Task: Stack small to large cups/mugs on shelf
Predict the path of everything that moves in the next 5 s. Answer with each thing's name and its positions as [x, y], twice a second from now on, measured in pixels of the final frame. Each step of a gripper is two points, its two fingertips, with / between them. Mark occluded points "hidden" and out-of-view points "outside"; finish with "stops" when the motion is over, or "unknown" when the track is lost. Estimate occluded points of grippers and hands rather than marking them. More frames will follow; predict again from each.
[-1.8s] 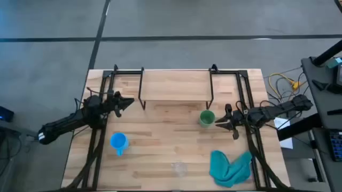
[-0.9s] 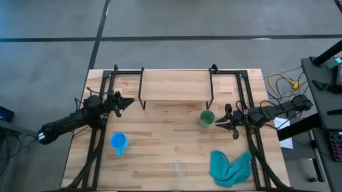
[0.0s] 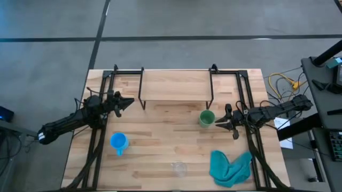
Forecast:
green cup: [207, 119] [207, 119] [207, 119] [207, 119] hidden hidden hidden hidden hidden [192, 103] [197, 96]
robot's left gripper: [135, 100]/[135, 101] [135, 100]/[135, 101] [135, 100]/[135, 100] [129, 99]/[128, 100] [126, 89]/[126, 91] [120, 87]/[120, 89] [120, 88]/[120, 89] [118, 88]/[118, 89] [117, 88]/[117, 89] [118, 87]/[118, 88] [123, 86]/[123, 88]
robot's right gripper: [215, 125]/[215, 122] [218, 126]/[217, 124] [215, 118]/[215, 115] [215, 121]/[214, 118] [214, 120]/[213, 118] [212, 124]/[212, 119] [207, 127]/[207, 122] [207, 127]/[207, 122] [209, 122]/[209, 122] [198, 106]/[198, 106] [202, 85]/[202, 85]

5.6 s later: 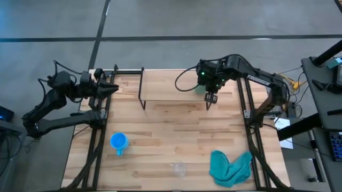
robot's left gripper: [125, 86]/[125, 88] [126, 80]/[126, 81] [131, 76]/[131, 78] [159, 71]/[159, 72] [179, 74]/[179, 75] [187, 77]/[187, 78] [191, 82]/[191, 83] [191, 82]/[191, 83] [191, 82]/[191, 83] [191, 82]/[191, 83] [194, 83]/[195, 84]
robot's right gripper: [207, 90]/[207, 90] [207, 87]/[207, 87] [207, 87]/[207, 87] [206, 87]/[206, 87] [206, 87]/[206, 87] [205, 87]/[205, 87] [204, 87]/[204, 87] [204, 89]/[204, 89] [202, 88]/[202, 88] [200, 87]/[200, 87] [200, 88]/[200, 88]

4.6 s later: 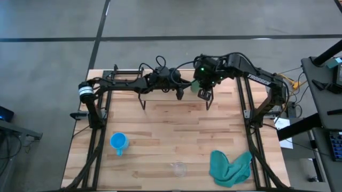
robot's left gripper: [191, 82]/[191, 83] [194, 83]/[195, 84] [194, 82]/[195, 83] [194, 82]/[195, 83] [194, 81]/[194, 82] [185, 87]/[185, 88] [164, 97]/[164, 98] [157, 115]/[157, 117] [155, 133]/[155, 134] [137, 139]/[138, 140] [125, 145]/[126, 146]
robot's right gripper: [199, 87]/[199, 87] [200, 89]/[200, 89] [199, 88]/[199, 88] [199, 87]/[199, 87] [199, 87]/[200, 84] [200, 82]/[201, 79] [203, 100]/[203, 96] [200, 115]/[201, 112] [192, 132]/[193, 129] [192, 140]/[192, 137] [192, 142]/[192, 138]

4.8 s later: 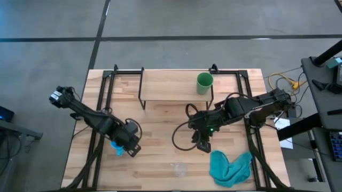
blue mug: [119, 142] [119, 142] [119, 142] [119, 142] [119, 142] [119, 142] [119, 142] [131, 130] [147, 114] [162, 99] [169, 92]
robot's left gripper: [131, 147]/[132, 148] [126, 145]/[127, 146] [125, 145]/[126, 146] [127, 146]/[128, 147] [124, 144]/[125, 145] [125, 145]/[126, 146] [126, 146]/[127, 147] [125, 147]/[126, 147] [139, 145]/[139, 145] [161, 104]/[161, 104] [169, 93]/[169, 93]
robot's right gripper: [192, 142]/[192, 139] [192, 142]/[192, 139] [191, 142]/[191, 139] [191, 142]/[191, 139] [191, 142]/[191, 139] [191, 142]/[191, 139] [191, 142]/[191, 139] [191, 142]/[191, 139] [189, 135]/[189, 132] [188, 129]/[189, 126] [190, 123]/[191, 120]

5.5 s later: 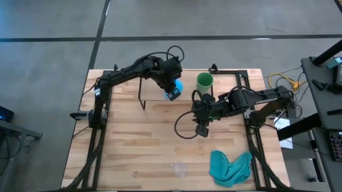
robot's right gripper: [193, 119]/[194, 116] [190, 106]/[191, 103] [182, 104]/[183, 101] [180, 98]/[182, 95] stops

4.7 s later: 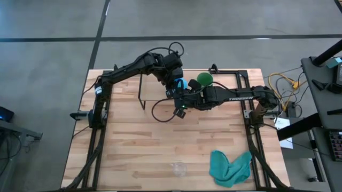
robot's left gripper: [177, 87]/[177, 87] [176, 85]/[177, 88] [177, 85]/[177, 87] [177, 85]/[178, 87] [171, 83]/[172, 85] [160, 91]/[161, 94] [157, 120]/[156, 122] [163, 146]/[163, 149] [170, 160]/[170, 163] [172, 162]/[171, 164] [173, 163]/[172, 166]
robot's right gripper: [178, 97]/[180, 94] [179, 96]/[180, 94] [179, 96]/[181, 94] [179, 98]/[181, 95] [179, 107]/[180, 104] [184, 121]/[185, 118] [197, 129]/[198, 126] [204, 135]/[205, 131] [208, 142]/[209, 139] [206, 151]/[206, 147] [205, 151]/[206, 147]

